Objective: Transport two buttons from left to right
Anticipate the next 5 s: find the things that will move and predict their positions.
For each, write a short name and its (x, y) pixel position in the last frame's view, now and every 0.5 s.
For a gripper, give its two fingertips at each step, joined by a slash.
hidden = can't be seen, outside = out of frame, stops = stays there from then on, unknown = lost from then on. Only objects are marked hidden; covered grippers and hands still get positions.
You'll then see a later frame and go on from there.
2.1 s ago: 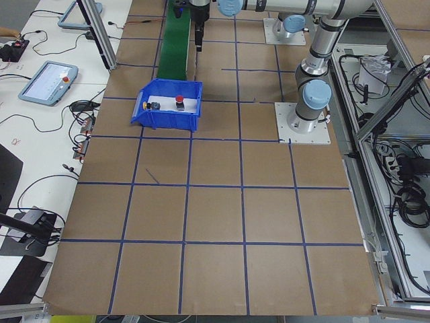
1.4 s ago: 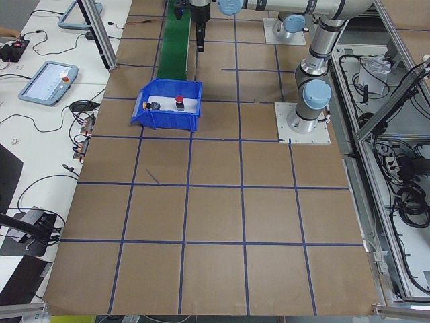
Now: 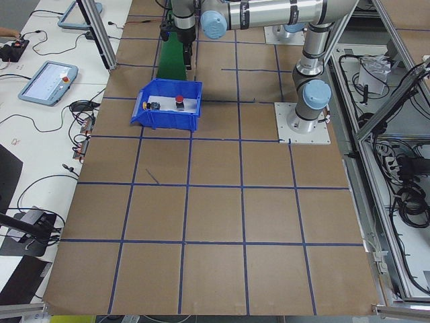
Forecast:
red push button: (180, 102) (180, 102) (180, 102) (180, 102) (180, 103) (179, 103) (179, 99) (180, 91) (179, 83) (177, 75) (175, 67)
robot's left gripper: (189, 71)/(190, 57) (183, 90)/(184, 76) (180, 103)/(180, 89) (180, 107)/(179, 94) (181, 108)/(181, 96) (181, 106)/(180, 100) (178, 103)/(178, 98) (180, 96)/(180, 91) (183, 81)/(183, 76) (185, 71)/(185, 65) (177, 68)/(178, 63)

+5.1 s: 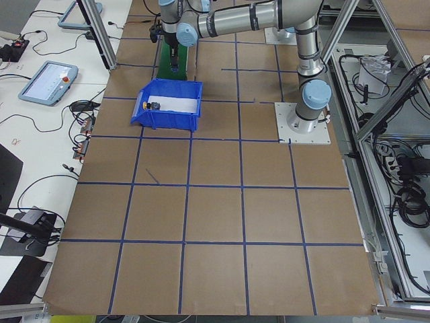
robot's left gripper: (175, 67)/(176, 62) (168, 71)/(168, 66) (167, 72)/(168, 67) (170, 74)/(171, 66) (171, 68)/(172, 57) (179, 60)/(180, 47) (190, 60)/(191, 48) (175, 70)/(178, 57) (163, 80)/(167, 67) (159, 95)/(162, 82) (158, 103)/(161, 89)

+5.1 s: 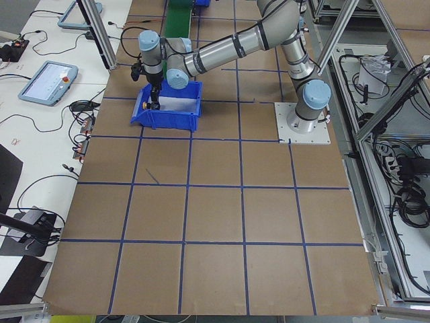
yellow push button: (151, 106) (151, 106) (151, 106) (151, 106) (151, 105) (152, 104) (155, 101) (163, 93) (170, 81) (176, 70) (183, 58)
robot's left gripper: (157, 104)/(160, 91) (156, 107)/(159, 93) (156, 109)/(158, 96) (155, 112)/(157, 99) (156, 113)/(158, 101) (157, 111)/(158, 105) (160, 107)/(160, 101) (168, 98)/(169, 92) (179, 85)/(179, 79) (189, 70)/(189, 64) (189, 62)/(189, 56)
robot's right gripper: (217, 2)/outside (216, 0)/outside (217, 2)/outside (218, 6)/outside (218, 6)/outside (218, 6)/outside (218, 6)/outside (214, 5)/outside (196, 4)/outside (189, 5)/outside (191, 8)/outside

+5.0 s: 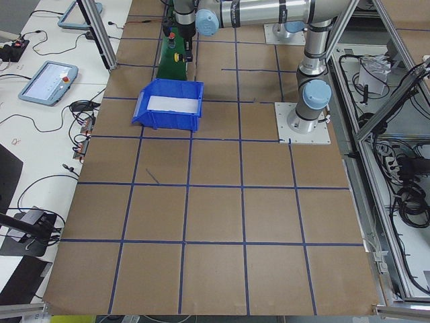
red push button: (171, 40) hidden hidden hidden hidden hidden hidden hidden (173, 30) hidden hidden
yellow push button: (183, 58) (175, 59) (169, 62) (169, 67) (170, 69) (171, 71) (172, 72) (172, 70) (173, 69) (173, 67) (173, 65)
robot's left gripper: (189, 62)/(189, 56) (179, 61)/(179, 56) (175, 67)/(175, 61) (175, 71)/(175, 66) (176, 74)/(176, 69) (177, 76)/(176, 71) (177, 76)/(176, 67) (182, 65)/(182, 53) (201, 56)/(201, 43) (212, 47)/(212, 35) (206, 47)/(207, 34)
robot's right gripper: (191, 8)/outside (189, 7)/outside (186, 9)/(188, 1) (183, 17)/(184, 9) (181, 23)/(184, 15) (180, 28)/(182, 19) (176, 30)/(178, 22) (173, 32)/(175, 24) (171, 29)/(172, 23) (173, 18)/(174, 15) outside

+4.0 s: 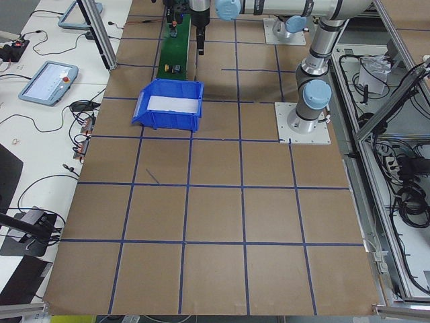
yellow push button: (173, 69) (173, 67) (173, 65) (173, 64) (173, 62) (173, 61) (173, 59) (174, 58) (174, 57) stops
robot's left gripper: (201, 56)/(201, 43) (212, 47)/(212, 35) (206, 47)/(207, 34) (208, 57)/(208, 45) (211, 65)/(211, 52) (210, 60)/(210, 46) stops
robot's right gripper: (171, 29)/(172, 23) (173, 18)/(174, 15) outside outside outside outside outside outside outside outside outside

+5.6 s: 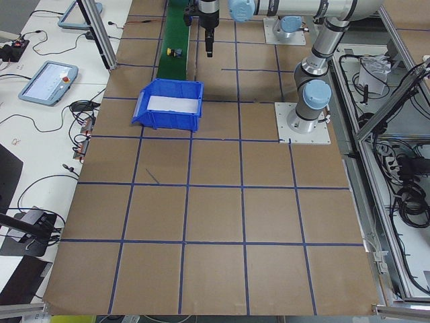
yellow push button: (175, 52) (175, 51) (175, 49) (175, 48) (175, 47) (175, 45) (176, 44) (176, 43) (176, 42) stops
robot's right gripper: outside (190, 5)/outside (191, 7)/outside (190, 8)/outside (188, 8)/(190, 0) (183, 11)/(185, 3) (181, 15)/(183, 6) (179, 25)/(182, 17) (176, 33)/(179, 24) (175, 38)/(178, 30) (177, 42)/(180, 34)

